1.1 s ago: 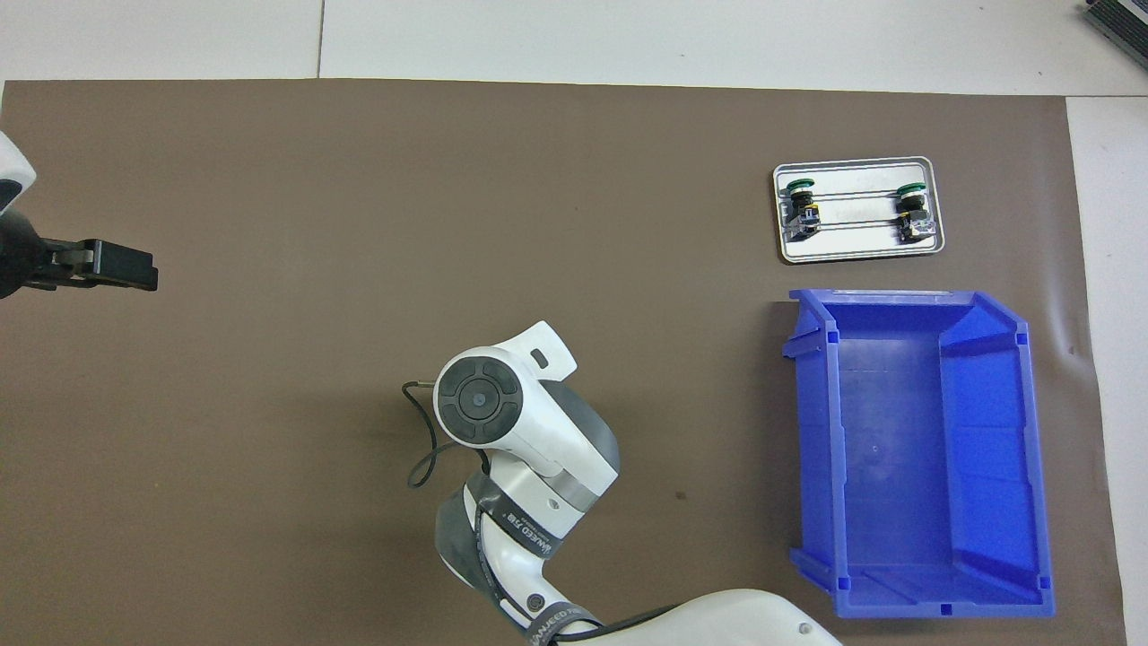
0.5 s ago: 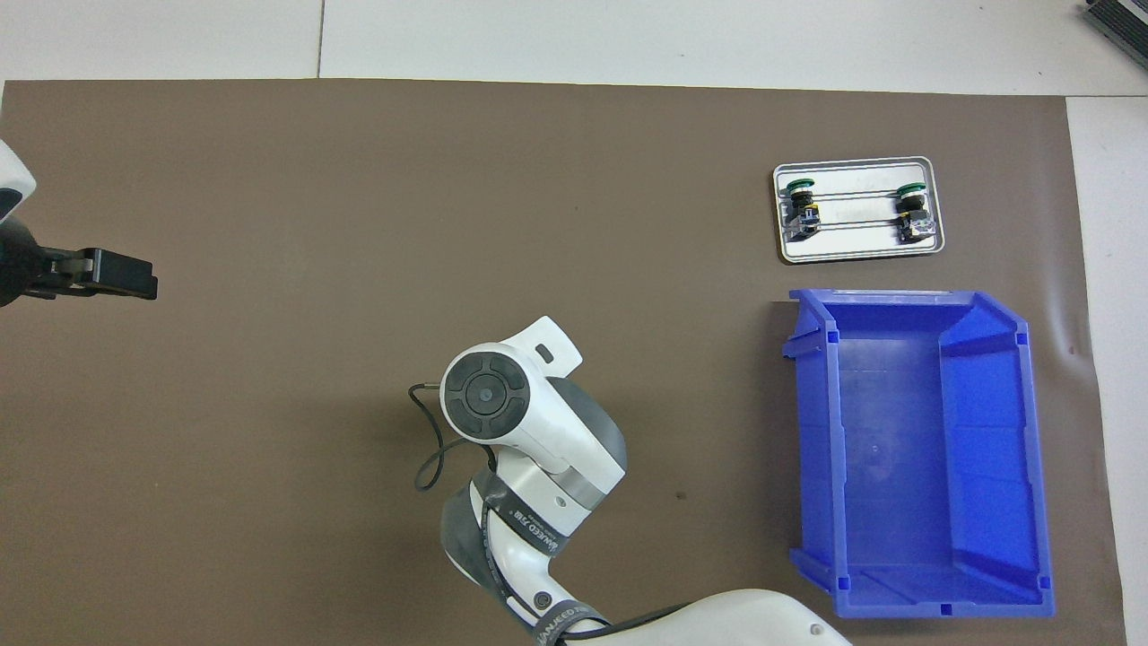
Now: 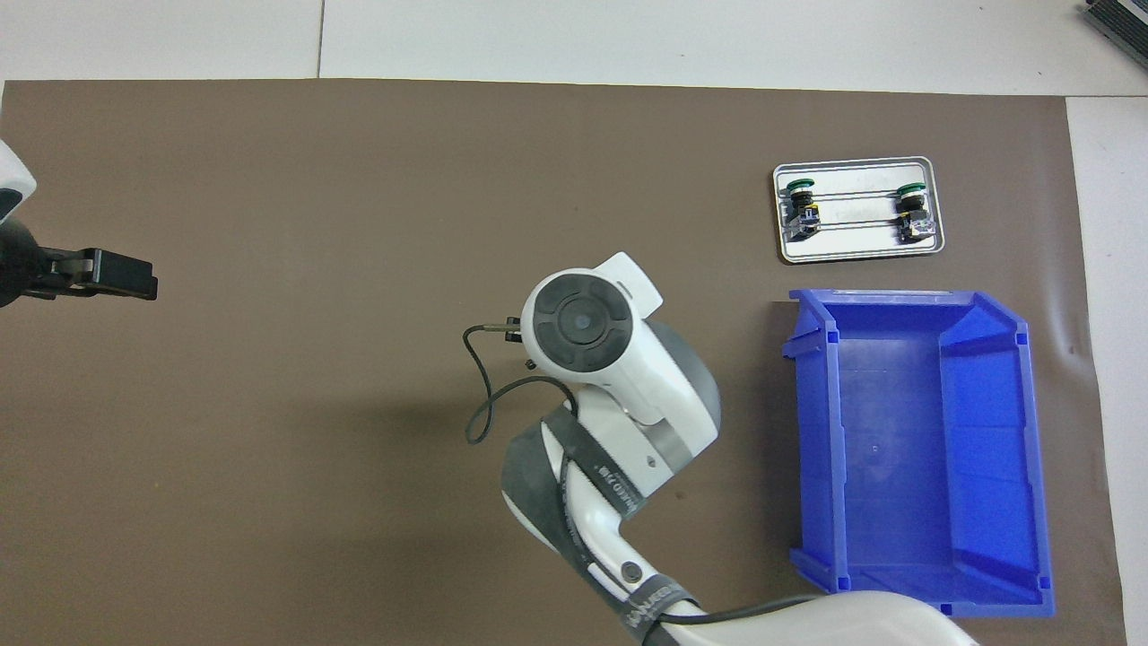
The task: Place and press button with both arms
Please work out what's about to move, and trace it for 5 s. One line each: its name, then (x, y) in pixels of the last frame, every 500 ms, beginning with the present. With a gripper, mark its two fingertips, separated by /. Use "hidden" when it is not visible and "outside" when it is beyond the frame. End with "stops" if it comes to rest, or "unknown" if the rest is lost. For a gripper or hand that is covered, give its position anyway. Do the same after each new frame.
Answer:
robot's right gripper: (635, 308)/(606, 304) (832, 247)/(802, 248) (932, 309)/(904, 311) (914, 370)/(887, 371) (895, 388)/(871, 387) (907, 392)/(857, 391) (949, 349)/(880, 347) (1036, 308)/(952, 300) (1121, 295)/(1020, 284) (1110, 305)/(1012, 296) (1104, 304)/(1005, 297)

